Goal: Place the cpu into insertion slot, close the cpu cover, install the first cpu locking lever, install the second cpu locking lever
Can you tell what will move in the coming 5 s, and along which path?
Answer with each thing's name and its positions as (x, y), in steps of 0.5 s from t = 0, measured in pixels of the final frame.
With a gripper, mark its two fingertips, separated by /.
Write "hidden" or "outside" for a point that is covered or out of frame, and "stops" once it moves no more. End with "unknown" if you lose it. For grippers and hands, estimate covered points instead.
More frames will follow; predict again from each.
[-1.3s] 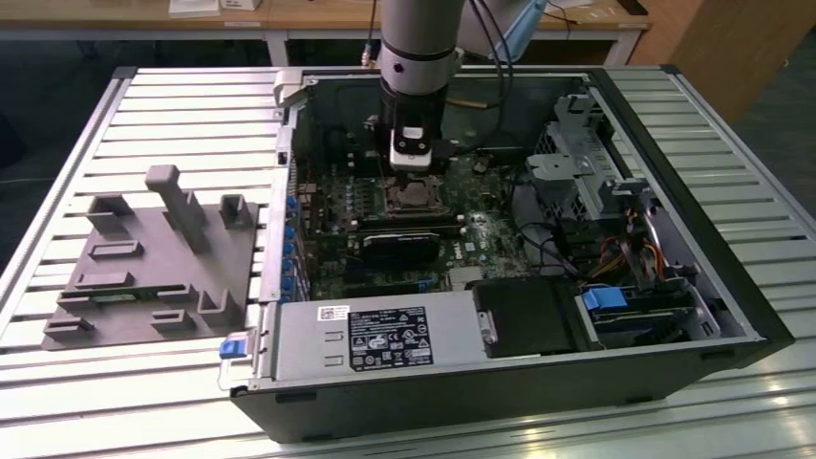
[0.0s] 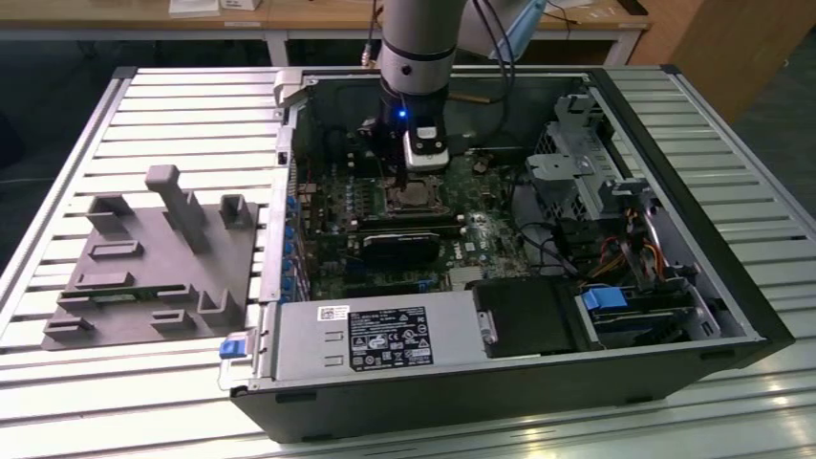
gripper: (404, 189)/(403, 189) (403, 189)/(402, 189) (403, 189)/(402, 189) (406, 189)/(405, 189) (412, 189)/(411, 189) (416, 188)/(415, 188) (416, 187)/(416, 187) (417, 183)/(416, 183) (417, 178)/(417, 178) stops

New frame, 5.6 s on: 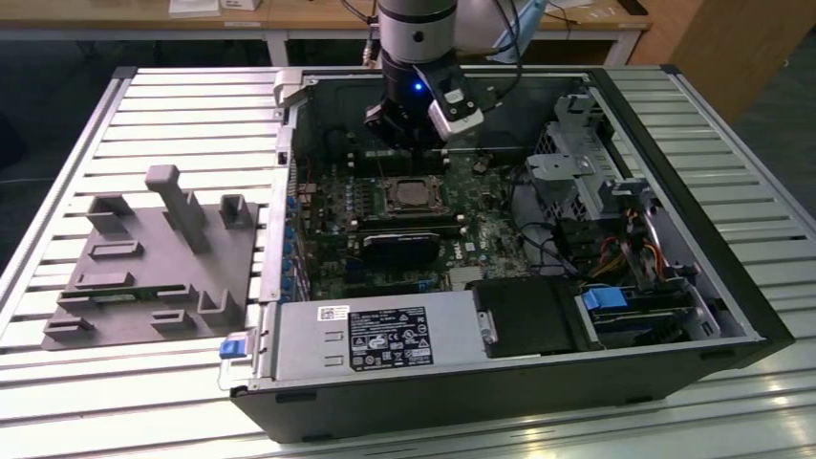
gripper: (418, 172)/(418, 172) (418, 171)/(418, 171) (416, 171)/(416, 171) (410, 172)/(410, 172) (405, 172)/(405, 172) (400, 172)/(400, 172) (392, 172)/(391, 172) (385, 173)/(384, 173) (381, 172)/(381, 172) (377, 169)/(376, 169) (374, 165)/(374, 165)

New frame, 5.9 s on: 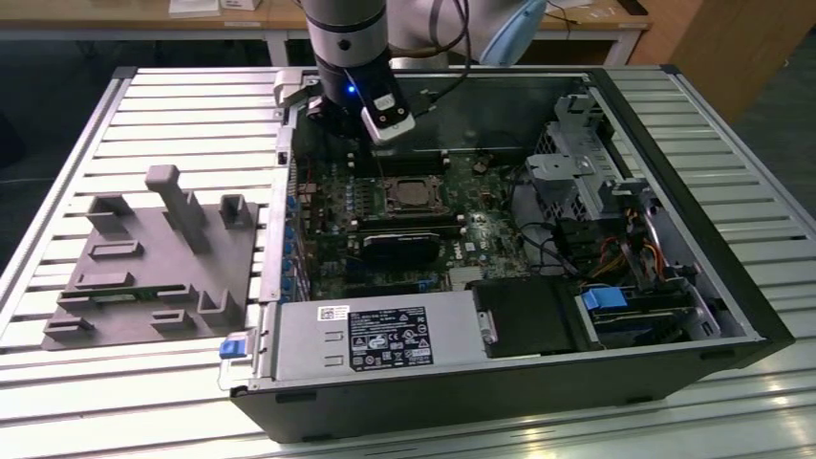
metal cpu locking lever: (380, 167) (380, 167) (380, 167) (380, 167) (380, 167) (383, 166) (388, 166) (396, 167) (404, 168) stops
gripper: (369, 158)/(369, 158) (369, 158)/(368, 158) (368, 154)/(367, 154) (367, 151)/(367, 151) (370, 152)/(370, 152) (377, 153)/(376, 153) (384, 153)/(383, 153) (389, 153)/(389, 153) (389, 153)/(389, 153) (395, 153)/(395, 153) (400, 153)/(400, 153)

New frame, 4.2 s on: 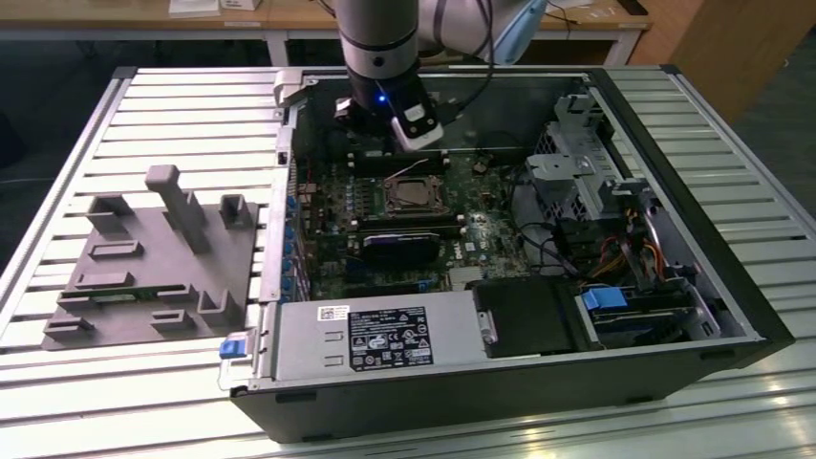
gripper: (391, 153)/(391, 153) (398, 153)/(397, 153) (402, 153)/(401, 153) (404, 155)/(403, 155) (406, 157)/(406, 157) (408, 159)/(408, 159) (409, 160)/(409, 160) (409, 160)/(409, 160) (410, 164)/(409, 164) stops

